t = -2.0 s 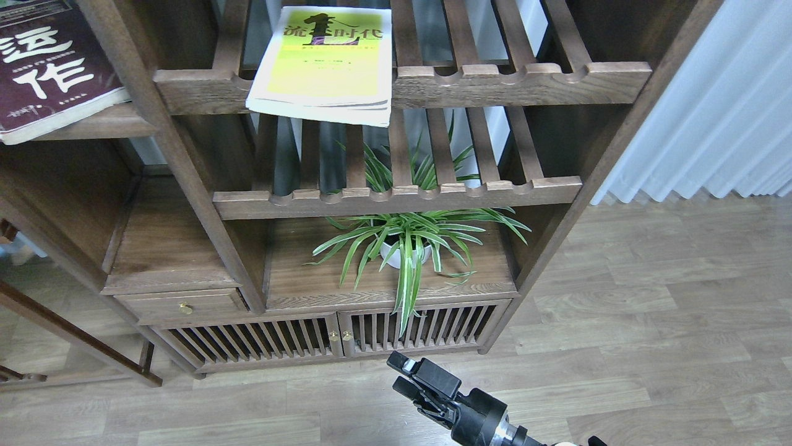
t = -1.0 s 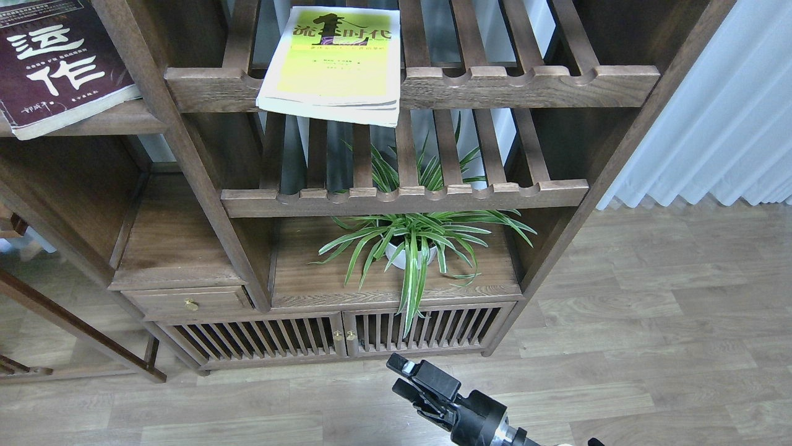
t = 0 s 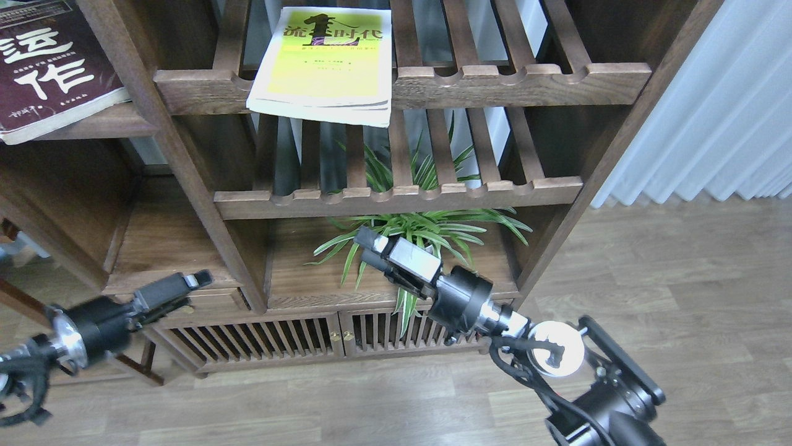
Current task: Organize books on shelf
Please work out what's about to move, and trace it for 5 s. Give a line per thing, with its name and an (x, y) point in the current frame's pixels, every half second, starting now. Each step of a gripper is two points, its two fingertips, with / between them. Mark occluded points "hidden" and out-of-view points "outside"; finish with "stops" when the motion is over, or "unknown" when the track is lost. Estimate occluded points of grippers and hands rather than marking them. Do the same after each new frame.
yellow-green book: (324, 64) (324, 64) (324, 64) (324, 64) (323, 65) (301, 82) (282, 145) (282, 204) (288, 203) (295, 201) (302, 206)
robot's left gripper: (205, 271)/(233, 320) (214, 312)/(243, 358) (213, 323)/(241, 369) (209, 332)/(237, 377) (208, 338)/(234, 384) (207, 334)/(233, 380) (185, 253)/(223, 293) (222, 188)/(271, 229) (225, 180)/(275, 223) (221, 215)/(270, 255) (199, 197)/(251, 233)
robot's right gripper: (372, 206)/(338, 259) (362, 136)/(328, 191) (382, 90)/(342, 141) (405, 68)/(361, 115) (376, 65)/(365, 77) (341, 85)/(340, 87) (338, 178)/(337, 180) (331, 215)/(330, 216) (338, 221)/(337, 223) (347, 219)/(346, 221) (349, 230)/(348, 232)

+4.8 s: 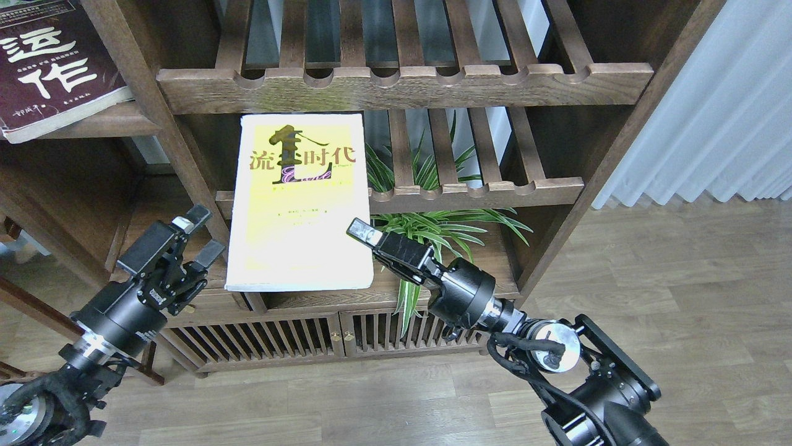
yellow-green book: (299, 203) (306, 211) (314, 221) (315, 214) (313, 211) (253, 227) (130, 166) (43, 72) hidden hidden hidden
robot's left gripper: (199, 204)/(252, 242) (244, 185)/(291, 221) (289, 204)/(333, 242) (302, 216)/(304, 217) (306, 222)/(306, 222) (239, 238)/(239, 238) (114, 196)/(114, 197) (1, 44)/(1, 44) outside outside outside
robot's right gripper: (350, 226)/(349, 228) (348, 231)/(347, 233) (347, 229)/(346, 231) (346, 232)/(345, 234) (357, 227)/(330, 275) (350, 269)/(325, 330) (356, 274)/(332, 332) (357, 265)/(334, 323) (361, 267)/(338, 323) (361, 270)/(338, 326) (358, 275)/(336, 333)

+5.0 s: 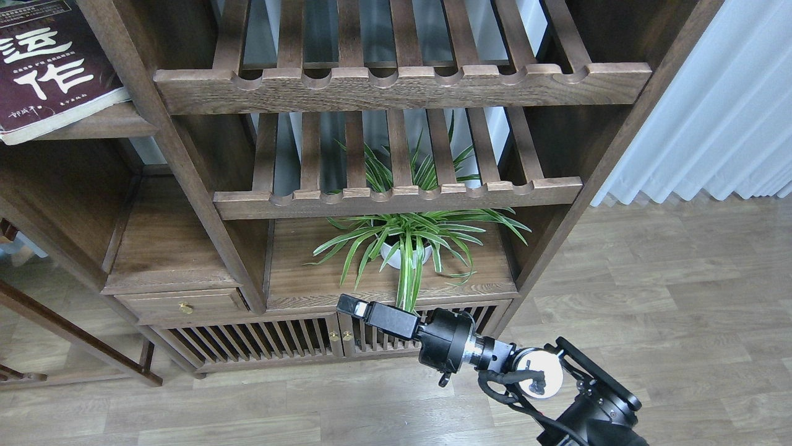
yellow-green book: hidden hidden (0, 0) (0, 0) (0, 0) (0, 0) (14, 14) stops
robot's right gripper: (358, 275)/(336, 333) (359, 280)/(337, 338) (361, 285)/(338, 342) (360, 289)/(337, 346) stops

